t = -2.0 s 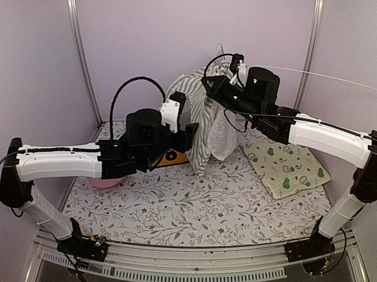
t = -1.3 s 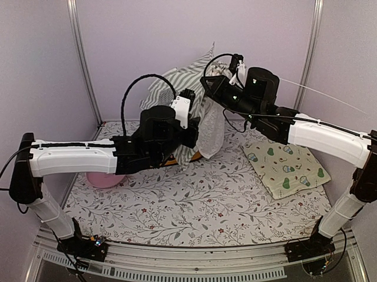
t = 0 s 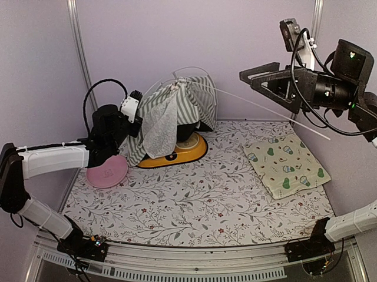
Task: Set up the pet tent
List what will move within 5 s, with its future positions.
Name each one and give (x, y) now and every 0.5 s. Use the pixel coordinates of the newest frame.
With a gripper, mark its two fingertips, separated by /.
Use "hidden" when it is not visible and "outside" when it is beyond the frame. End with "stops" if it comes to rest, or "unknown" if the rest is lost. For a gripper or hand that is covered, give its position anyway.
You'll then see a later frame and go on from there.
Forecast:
thin white tent pole: (227, 93) (217, 113) (215, 114) (212, 115) (209, 114) (204, 112) (196, 105) (191, 100) (190, 100) (187, 101) (182, 100)
robot's left gripper: (136, 110)/(136, 111) (134, 111)/(135, 111) (134, 111)/(135, 111) (134, 110)/(134, 111) (134, 111)/(135, 111) (129, 102)/(139, 107) (148, 106)/(161, 110) (173, 116)/(188, 118) (173, 112)/(191, 111) (180, 109)/(180, 109) (187, 131)/(187, 131)
robot's right gripper: (250, 82)/(240, 76) (256, 128)/(256, 121) (255, 182)/(255, 182) (272, 192)/(268, 192) (274, 199)/(273, 199) (258, 184)/(258, 184) (233, 171)/(233, 172) (222, 166)/(222, 166) (221, 166)/(221, 166) (217, 166)/(217, 166) (202, 169)/(202, 169)

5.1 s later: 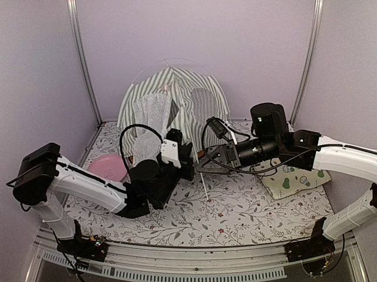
thin white tent pole: (180, 99) (177, 94) (176, 93) (180, 93) (196, 96) (202, 100) (204, 100) stops
robot's left gripper: (191, 145)/(191, 145) (185, 160)/(186, 160) (182, 169)/(183, 170) (181, 172)/(182, 172) (182, 178)/(183, 178) (180, 180)/(180, 180) stops
robot's right gripper: (197, 168)/(197, 168) (188, 145)/(188, 145) (182, 141)/(182, 141) (179, 138)/(179, 138) (176, 137)/(176, 137) (179, 140)/(179, 140) (186, 141)/(186, 141) (189, 142)/(189, 142) (190, 144)/(190, 144) stops

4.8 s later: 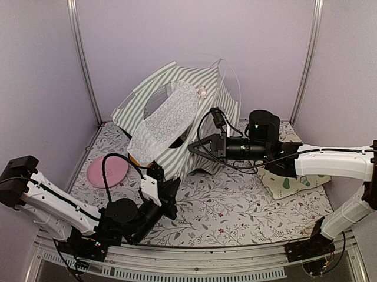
striped pet tent: (178, 117) (178, 117) (178, 117) (177, 117) (177, 117) (177, 116) (177, 116) (177, 115) (189, 110) (188, 108) (183, 129)
thin white tent pole: (206, 100) (206, 100) (206, 100) (206, 100) (206, 100) (205, 100) (204, 99) (204, 99) (208, 91) (202, 89) (178, 110)
robot's left gripper: (179, 182)/(180, 182) (179, 182)/(179, 182) (179, 181)/(179, 181) (178, 181)/(179, 181) (178, 180)/(178, 181) (178, 180)/(178, 180) (178, 179)/(179, 179) (176, 175)/(177, 176) (173, 178)/(183, 186) (152, 158)/(164, 164) (124, 131)/(140, 130)
robot's right gripper: (191, 145)/(191, 145) (191, 145)/(191, 145) (190, 145)/(190, 145) (189, 145)/(189, 145) (189, 146)/(190, 146) (189, 146)/(189, 146) (189, 146)/(189, 146) (188, 144)/(188, 144) (193, 118)/(193, 118) (188, 118)/(188, 118) (171, 137)/(187, 136)

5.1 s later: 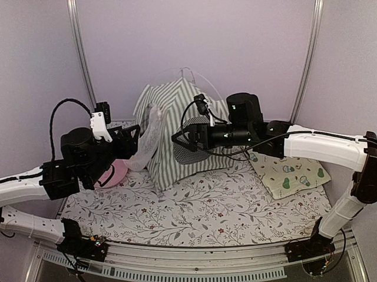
striped pet tent: (183, 134) (183, 137) (191, 131) (219, 126) (230, 125) (230, 125) (231, 120) (225, 118) (212, 122) (204, 136) (213, 143)
thin white tent pole: (174, 115) (170, 116) (182, 111) (221, 108) (236, 107) (236, 107) (240, 102) (236, 99) (224, 99) (213, 113) (218, 120)
yellow double-bowl pet feeder: hidden hidden (168, 150) (168, 150) (168, 150) (168, 150) (168, 150) (163, 143) (153, 132) stops
robot's left gripper: (122, 129)/(139, 127) (141, 123)/(155, 124) (175, 122)/(175, 122) (221, 91)/(228, 90) (196, 98)/(213, 99) (174, 113)/(188, 113) (180, 146)/(190, 144) (186, 160)/(194, 157) (154, 140)/(161, 136) (142, 130)/(150, 126) (143, 133)/(152, 133)
robot's right gripper: (172, 139)/(189, 136) (214, 130)/(231, 131) (231, 126)/(248, 129) (240, 110)/(259, 113) (240, 123)/(260, 126) (239, 131)/(259, 134) (248, 122)/(248, 122) (259, 104)/(260, 104) (250, 111)/(250, 111) (232, 137)/(237, 134) (235, 139)/(250, 135)

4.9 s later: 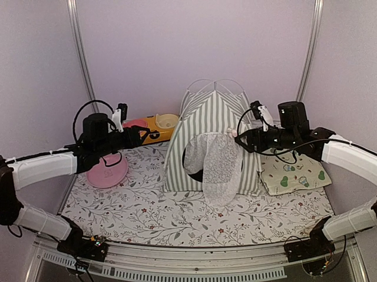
striped pet tent: (213, 143) (213, 143) (213, 143) (213, 143) (211, 143) (210, 143) (211, 140) (216, 136) (219, 135) (225, 134) (230, 133)
thin white tent pole: (218, 120) (218, 120) (218, 120) (218, 120) (217, 120) (216, 120) (216, 118) (217, 114) (220, 113) (228, 112) (236, 112)
patterned cushion with brown underside: (290, 165) (290, 165) (290, 165) (290, 165) (291, 165) (293, 162) (295, 152) (295, 132) (292, 102) (284, 83) (276, 66)
robot's left gripper: (140, 132)/(150, 131) (160, 141)/(169, 146) (172, 140)/(179, 144) (172, 138)/(178, 141) (171, 137)/(176, 139) (171, 136)/(175, 137) (173, 137)/(175, 137) (175, 137)/(175, 138) (179, 135)/(180, 136) (189, 130)/(190, 130) (192, 123)/(201, 128)
robot's right gripper: (235, 140)/(248, 135) (251, 130)/(270, 128) (275, 133)/(295, 139) (261, 160)/(279, 166) (255, 166)/(275, 167) (262, 165)/(269, 165) (274, 159)/(274, 159) (286, 132)/(287, 132) (289, 99)/(289, 99) (292, 74)/(293, 74) (289, 79)/(288, 79)

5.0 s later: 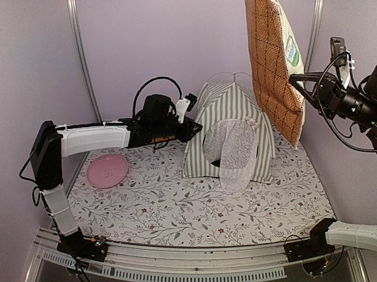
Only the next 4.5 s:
striped pet tent: (230, 133) (230, 133) (231, 132) (234, 128) (234, 124) stops
thin white tent pole: (236, 112) (236, 112) (237, 110) (239, 108) (240, 105) stops
patterned cushion with brown underside: (277, 66) (261, 75) (191, 127) (192, 153) (193, 169) (190, 186) (190, 194) (189, 195) (191, 197) (195, 200)
robot's left gripper: (193, 123)/(201, 128) (166, 102)/(180, 107) (133, 104)/(142, 100) (134, 151)/(141, 143) (149, 172)/(154, 166) (151, 179)/(151, 179) (151, 187)/(151, 187) (157, 188)/(157, 188) (179, 192)/(179, 192) (180, 199)/(184, 198)
robot's right gripper: (289, 78)/(289, 77) (272, 95)/(272, 94) (210, 154)/(210, 154) (197, 183)/(198, 182) (195, 196)/(196, 195) (204, 206)/(216, 197) (233, 203)/(243, 204) (231, 197)/(231, 197) (193, 186)/(193, 186) (187, 195)/(187, 195)

